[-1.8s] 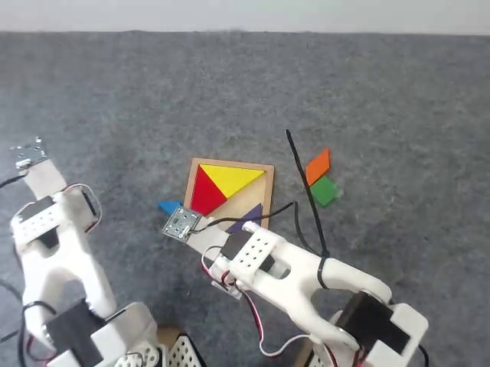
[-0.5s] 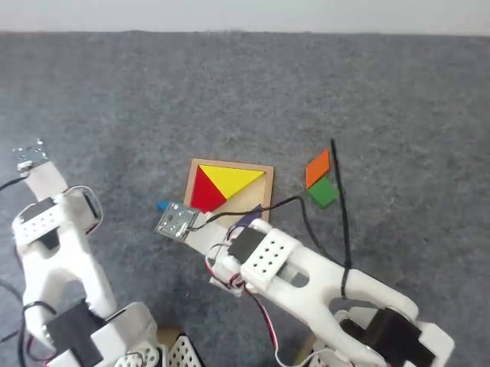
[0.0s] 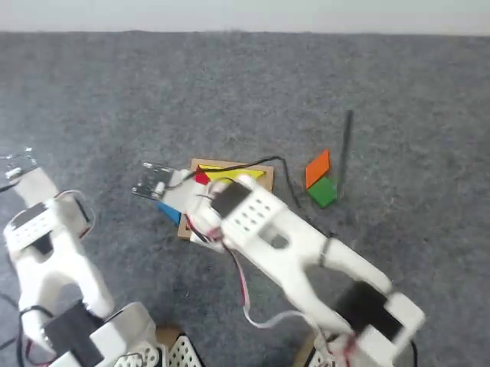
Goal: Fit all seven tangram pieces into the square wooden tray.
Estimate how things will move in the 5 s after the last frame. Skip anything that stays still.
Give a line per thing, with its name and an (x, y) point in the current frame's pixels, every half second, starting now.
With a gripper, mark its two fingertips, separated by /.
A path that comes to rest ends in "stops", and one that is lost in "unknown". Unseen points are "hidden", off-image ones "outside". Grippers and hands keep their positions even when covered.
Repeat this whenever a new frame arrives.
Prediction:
left gripper: (67, 213)/(77, 209) (64, 215)/(73, 210) (64, 215)/(73, 210) (64, 215)/(73, 210) (94, 205)/(104, 202) (131, 192)/(142, 190) (142, 187)/(152, 183) stops
right gripper: (206, 224)/(211, 209) (207, 228)/(211, 213) (207, 228)/(211, 212) (210, 226)/(213, 209) (241, 217)/(249, 203) (280, 211)/(293, 200) (303, 201)/(318, 191) (307, 201)/(322, 190) (310, 200)/(326, 189) (314, 200)/(330, 188) (304, 200)/(322, 186)

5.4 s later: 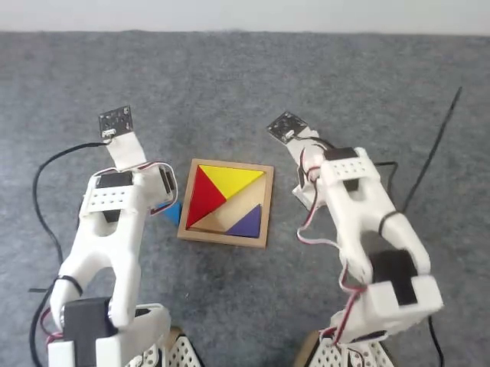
green square: hidden hidden hidden (324, 191) (332, 179) (345, 160) (358, 140) (298, 161) (260, 186) hidden hidden
right gripper: (312, 199)/(334, 182) (312, 200)/(335, 181) (311, 200)/(333, 182) (313, 200)/(334, 183) (320, 188)/(343, 173) (331, 169)/(360, 156) (342, 150)/(376, 139) (291, 173)/(316, 157) (256, 196)/(277, 180) (229, 211)/(248, 194) (223, 219)/(240, 202)

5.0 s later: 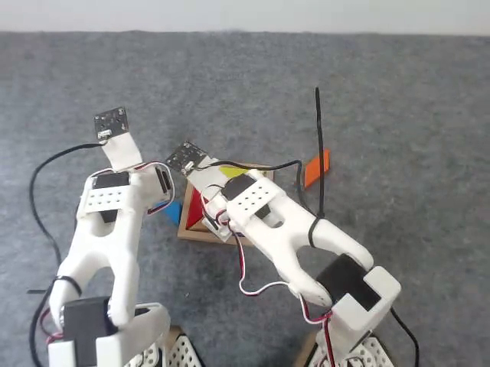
green square: hidden hidden (231, 212) (231, 212) (231, 212) (231, 212) (231, 212) (231, 212) (231, 212) (225, 217) (221, 220)
right gripper: (223, 219)/(240, 202) (227, 214)/(247, 196) (291, 200)/(309, 186) (336, 187)/(352, 180) (381, 174)/(394, 174) (344, 186)/(355, 185) (286, 204)/(295, 199) (240, 218)/(247, 211) (240, 218)/(247, 211) (240, 221)/(247, 214) (261, 210)/(269, 203)

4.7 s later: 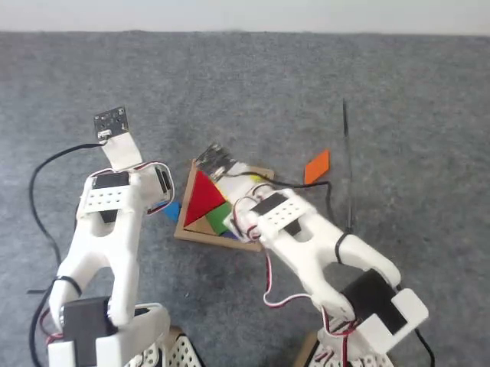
orange parallelogram: (318, 168) (318, 168) (318, 168) (318, 168) (318, 168) (315, 168) (308, 173) (305, 177) (305, 177) (305, 177) hidden
right gripper: (240, 222)/(247, 215) (275, 203)/(283, 196) (297, 177)/(312, 176) (311, 160)/(330, 164) (309, 157)/(330, 164) (307, 154)/(328, 162) (307, 156)/(326, 163) (309, 160)/(326, 164) (303, 162)/(321, 162) (287, 163)/(305, 157) (287, 175)/(308, 167)

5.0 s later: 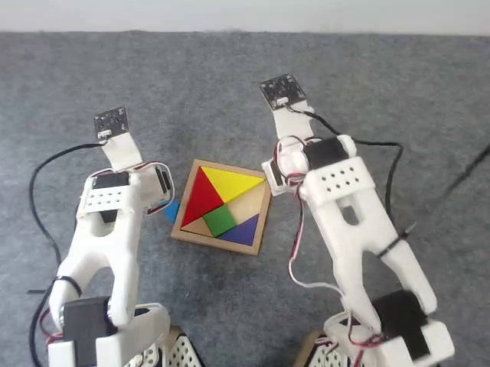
orange parallelogram: hidden hidden (305, 177) (305, 175) (305, 167) (311, 145) (308, 142) (262, 191) (259, 202) (263, 201) (263, 200)
right gripper: (287, 175)/(308, 167) (289, 172)/(311, 172) (291, 169)/(315, 177) (292, 166)/(315, 176) (293, 158)/(315, 166) (298, 137)/(321, 142) (297, 136)/(320, 135) (249, 189)/(269, 181) (244, 198)/(266, 191) (252, 193)/(274, 187) (280, 180)/(302, 177)

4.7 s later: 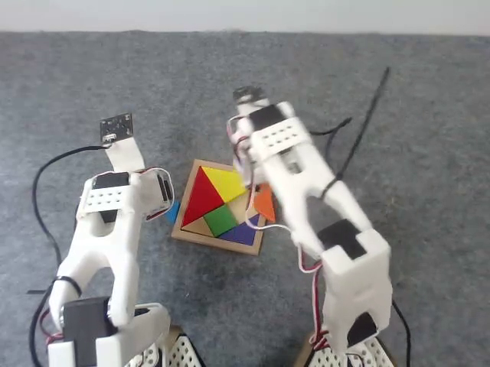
square wooden tray: (223, 207) (223, 207) (223, 207) (223, 207) (223, 207) (223, 207) (223, 207) (220, 208) (214, 212) stops
red large triangle: (202, 199) (202, 199) (202, 199) (202, 199) (202, 199) (202, 199) (202, 199) (198, 200) (191, 206) stops
yellow large triangle: (230, 183) (230, 183) (230, 183) (230, 183) (230, 183) (230, 183) (230, 183) (226, 184) (218, 187) stops
brown small triangle: (199, 227) (199, 227) (199, 227) (199, 227) (199, 227) (199, 227) (199, 227) (196, 229) (191, 235) stops
orange parallelogram: (263, 200) (263, 200) (263, 200) (263, 200) (263, 200) (263, 200) hidden (256, 206) (258, 210) (258, 210) hidden
right gripper: (256, 190)/(278, 184) (297, 174)/(319, 172) (338, 157)/(359, 159) (346, 156)/(367, 159) (306, 179)/(324, 177) (266, 202)/(282, 195) (249, 210)/(263, 203) (247, 211)/(261, 204) (248, 211)/(262, 203) (247, 203)/(260, 193) (249, 212)/(259, 200)

